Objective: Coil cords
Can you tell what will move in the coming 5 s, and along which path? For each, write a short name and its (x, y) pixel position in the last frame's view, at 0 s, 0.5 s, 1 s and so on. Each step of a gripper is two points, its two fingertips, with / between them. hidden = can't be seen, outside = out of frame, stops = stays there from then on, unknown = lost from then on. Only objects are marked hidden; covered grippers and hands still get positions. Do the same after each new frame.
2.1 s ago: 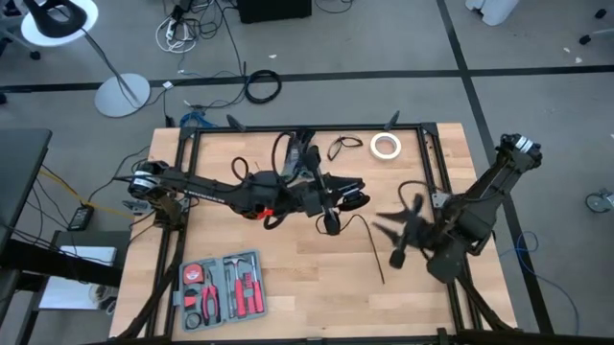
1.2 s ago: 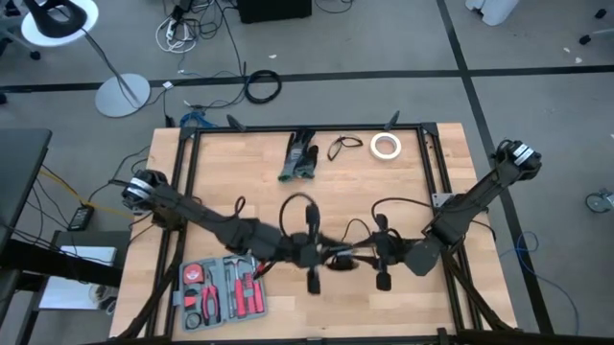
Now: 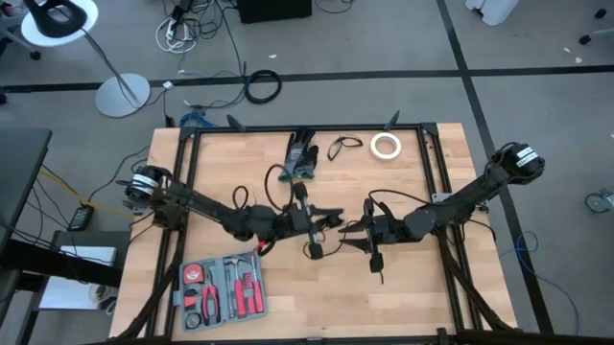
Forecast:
black cord with plug: (338, 235) (338, 220) (337, 216) (338, 215) (340, 217) (345, 219) stops
robot's left gripper: (343, 211)/(343, 211) (342, 183)/(342, 183) (343, 174)/(343, 174) (344, 176)/(344, 176) (345, 181)/(345, 181) (343, 198)/(343, 198) (332, 190)/(332, 190) (330, 176)/(330, 176) (336, 179)/(336, 179) (341, 185)/(341, 185) (343, 188)/(343, 188)
robot's right gripper: (339, 240)/(338, 232) (333, 223)/(332, 215) (329, 214)/(329, 206) (322, 216)/(322, 209) (324, 208)/(324, 207) (346, 190)/(346, 189) (357, 190)/(357, 190) (333, 207)/(333, 206) (322, 208)/(322, 207) (322, 206)/(324, 202) (325, 213)/(327, 207)

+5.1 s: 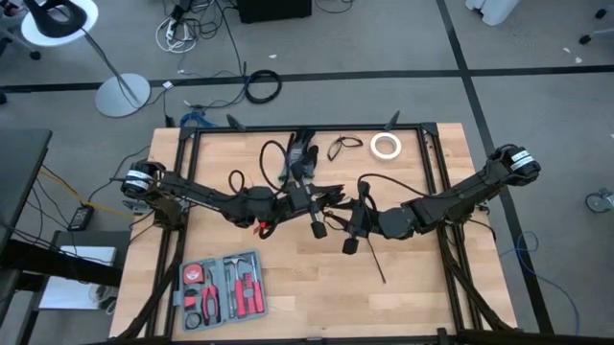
robot's left gripper: (343, 188)/(343, 188) (343, 188)/(343, 188) (343, 195)/(343, 195) (333, 187)/(333, 187) (326, 179)/(326, 179) (327, 182)/(327, 182) (327, 182)/(327, 182) (325, 172)/(325, 172) stops
robot's right gripper: (325, 213)/(327, 207) (324, 210)/(325, 209) (340, 189)/(340, 188) (356, 190)/(356, 189) (351, 197)/(351, 196) (355, 185)/(356, 184) (349, 193)/(350, 190) (338, 215)/(338, 211) (347, 202)/(349, 199) (335, 196)/(337, 191) (331, 199)/(333, 190)

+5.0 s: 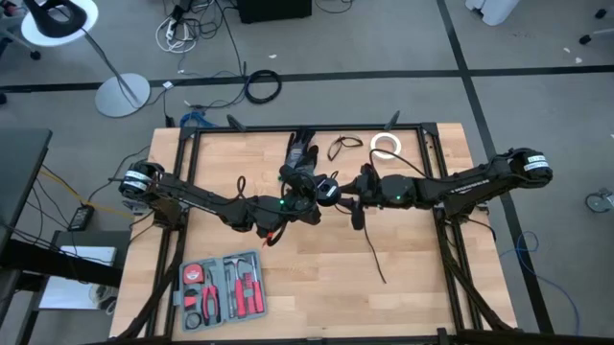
robot's right gripper: (331, 199)/(333, 190) (329, 190)/(331, 183) (329, 186)/(331, 178) (328, 185)/(329, 178) (324, 184)/(325, 178) (323, 188)/(325, 182) (324, 184)/(324, 184) (337, 177)/(337, 177) (352, 193)/(352, 193) (339, 209)/(339, 209) (324, 206)/(324, 206)

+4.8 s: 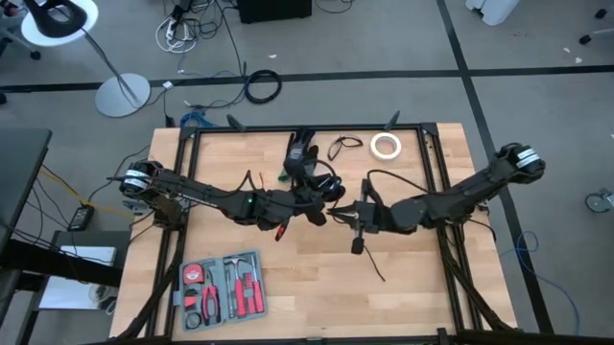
black cord with plug: (345, 212) (347, 214) (349, 208) (352, 207) (357, 207) (361, 208) (362, 207) (360, 200) (358, 197) (359, 197) (369, 200)
robot's left gripper: (330, 175)/(330, 175) (332, 183)/(332, 183) (330, 176)/(330, 176) (341, 177)/(341, 177) (351, 181)/(351, 181) (357, 185)/(357, 185) (357, 181)/(357, 181) (355, 169)/(355, 169) (356, 167)/(356, 167) (359, 169)/(359, 169) (365, 173)/(365, 173)
robot's right gripper: (328, 211)/(328, 211) (325, 206)/(325, 206) (343, 205)/(343, 205) (333, 201)/(333, 201) (337, 196)/(337, 196) (343, 195)/(343, 195) (347, 196)/(347, 196) (351, 190)/(351, 190) (344, 182)/(345, 182) (343, 180)/(344, 179) (343, 200)/(348, 192)

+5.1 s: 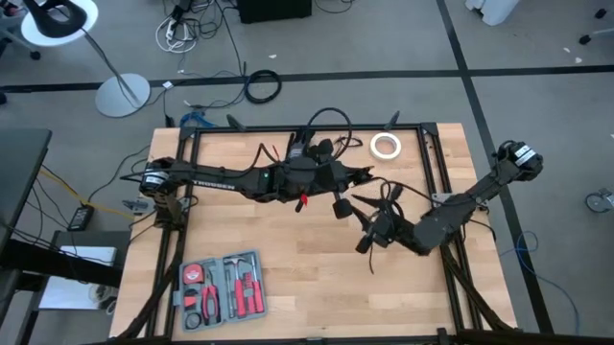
black cord with plug: (371, 200) (373, 200) (370, 195) (368, 190) (370, 204) (372, 230) (375, 256) (371, 268) stops
robot's left gripper: (366, 172)/(366, 172) (360, 165)/(360, 165) (347, 151)/(347, 151) (343, 134)/(343, 134) (348, 151)/(348, 151) (355, 179)/(355, 179) (355, 222)/(355, 222) (347, 249)/(347, 249) (353, 233)/(353, 233) (366, 244)/(366, 244) (362, 238)/(362, 238)
robot's right gripper: (347, 204)/(352, 196) (372, 216)/(377, 210) (371, 213)/(376, 207) (367, 216)/(372, 210) (374, 210)/(379, 204) (381, 224)/(385, 219) (381, 258)/(382, 252) (370, 258)/(370, 252) (361, 257)/(361, 251) (363, 253)/(363, 246) (365, 254)/(365, 247)

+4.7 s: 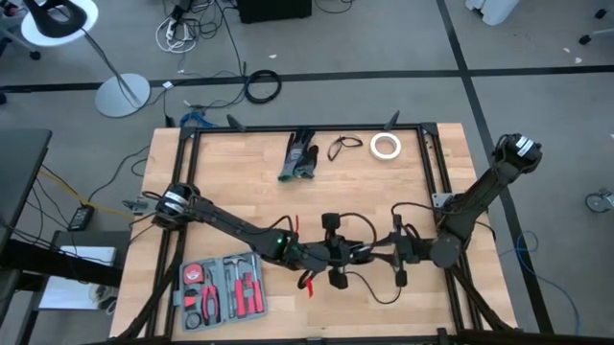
black cord with plug: (371, 266) (370, 263) (368, 260) (367, 259) (365, 258) (362, 255) (360, 253) (359, 252) (359, 249) (362, 243) (364, 237)
robot's left gripper: (362, 243)/(362, 243) (360, 238)/(360, 238) (357, 236)/(357, 236) (351, 226)/(353, 233) (340, 224)/(341, 232) (344, 213)/(345, 221) (347, 211)/(348, 219) (347, 216)/(347, 217) (344, 215)/(344, 215) (350, 205)/(350, 205) (359, 197)/(359, 197)
robot's right gripper: (366, 253)/(366, 246) (364, 253)/(364, 246) (358, 245)/(358, 245) (362, 241)/(362, 241) (359, 244)/(359, 244) (350, 234)/(350, 234) (350, 232)/(350, 232) (348, 232)/(348, 232) (355, 235)/(354, 227) (367, 250)/(366, 239) (352, 247)/(354, 238)

